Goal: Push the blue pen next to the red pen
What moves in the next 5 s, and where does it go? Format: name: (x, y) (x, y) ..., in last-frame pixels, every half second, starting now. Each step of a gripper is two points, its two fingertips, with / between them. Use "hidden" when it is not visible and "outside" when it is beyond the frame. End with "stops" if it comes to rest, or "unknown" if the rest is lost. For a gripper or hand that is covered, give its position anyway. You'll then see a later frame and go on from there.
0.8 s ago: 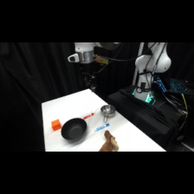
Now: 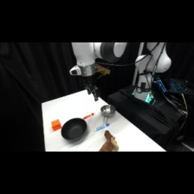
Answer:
blue marker pen: (102, 127) (102, 127) (102, 127) (102, 127) (102, 127) (102, 127) (102, 127) (101, 126) (98, 121) (97, 118) (96, 118)
gripper: (89, 94)/(96, 100) (93, 105)/(101, 112) (96, 115)/(106, 123) (99, 123)/(109, 131) (101, 126)/(111, 134) (105, 128)/(115, 136) (104, 129)/(114, 137) (102, 129)/(111, 136) (96, 123)/(103, 130) (89, 116)/(95, 122) (87, 105)/(93, 110)

